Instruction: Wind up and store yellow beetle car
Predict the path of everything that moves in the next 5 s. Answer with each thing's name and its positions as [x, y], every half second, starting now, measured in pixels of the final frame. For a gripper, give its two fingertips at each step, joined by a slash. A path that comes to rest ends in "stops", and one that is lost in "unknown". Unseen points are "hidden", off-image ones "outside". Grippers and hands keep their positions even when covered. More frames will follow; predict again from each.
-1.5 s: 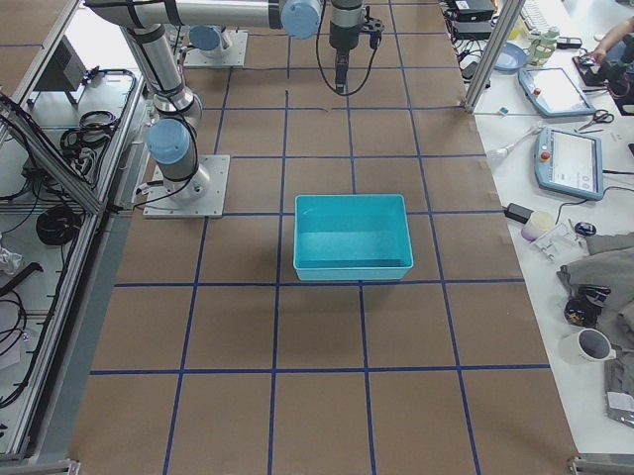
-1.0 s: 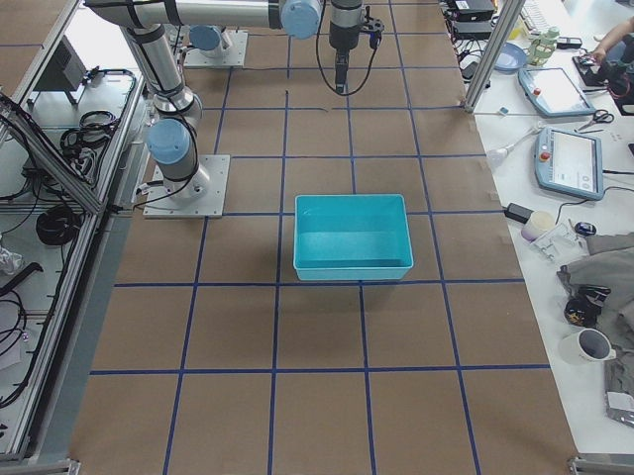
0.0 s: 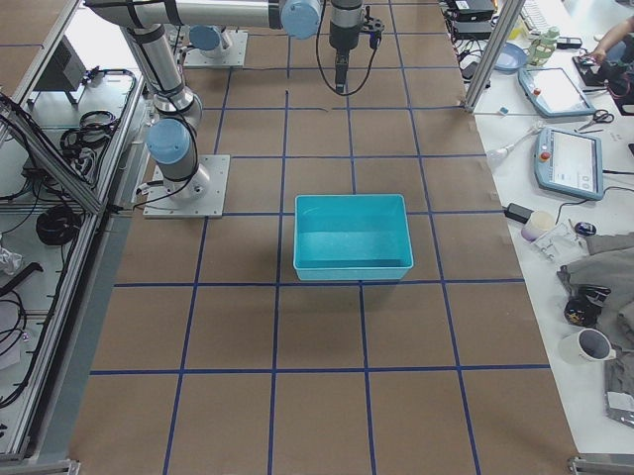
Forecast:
robot's left gripper: outside outside outside outside outside outside/[339, 8] [358, 13]/[340, 19] [362, 24]/[342, 26] [356, 33]/[335, 32] [351, 40]/[331, 39] [352, 42]/[333, 42]

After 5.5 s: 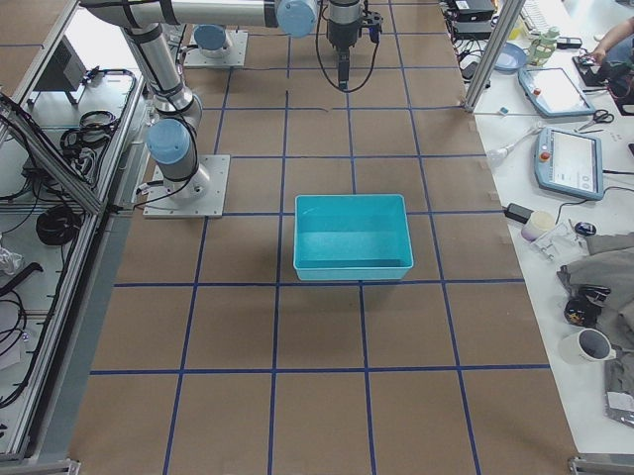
robot's left gripper: [352, 44]/[333, 44] [351, 47]/[333, 47] [350, 49]/[335, 49] [347, 48]/[337, 49] [346, 42]/[336, 43] [344, 35]/[335, 35] [342, 29]/[333, 29] [341, 26]/[332, 26] [345, 24]/[330, 24] [348, 22]/[330, 23] [354, 26]/[334, 29]

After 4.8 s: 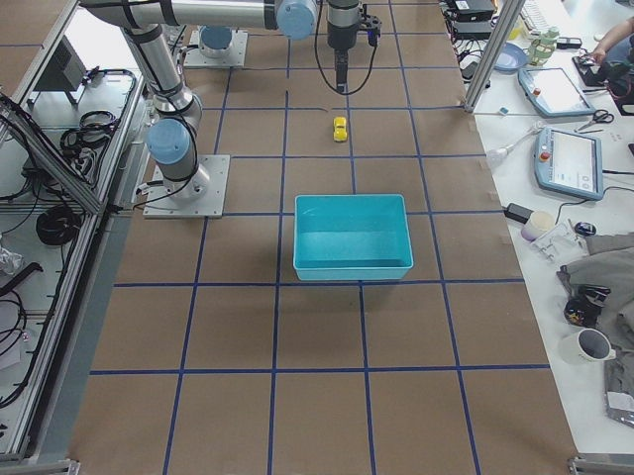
yellow beetle toy car: [340, 129] [339, 151] [338, 174] [338, 191] [338, 191] [338, 191] [338, 191] [338, 191] [346, 182] [356, 171] [365, 162]
robot's left gripper: [352, 25]/[333, 27] [353, 24]/[333, 28] [349, 11]/[333, 19] outside/[332, 5] outside outside stops
robot's right gripper: [339, 72]/[340, 92] [339, 73]/[340, 93] [343, 83]/[345, 103] [345, 104]/[362, 120] [335, 140]/[360, 147] [328, 170]/[354, 173] [326, 183]/[352, 185] [324, 188]/[349, 190] [331, 190]/[344, 192] [345, 173]/[358, 173] [371, 148]/[386, 148]

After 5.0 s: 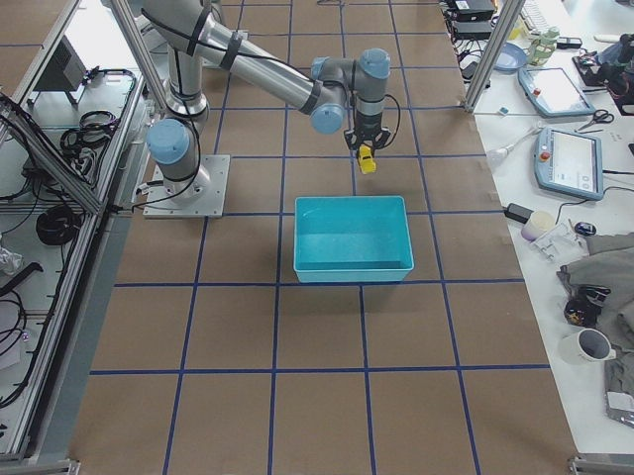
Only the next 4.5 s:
yellow beetle toy car: [366, 160] [361, 195] [355, 224] [345, 242] stops
robot's right gripper: [370, 149]/[384, 148] [364, 183]/[380, 184] [341, 227]/[356, 229] [335, 238]/[350, 240] [337, 227]/[365, 232] [349, 192]/[377, 205] [363, 154]/[374, 176] [354, 109]/[350, 131] [345, 85]/[342, 105] [341, 77]/[339, 97]

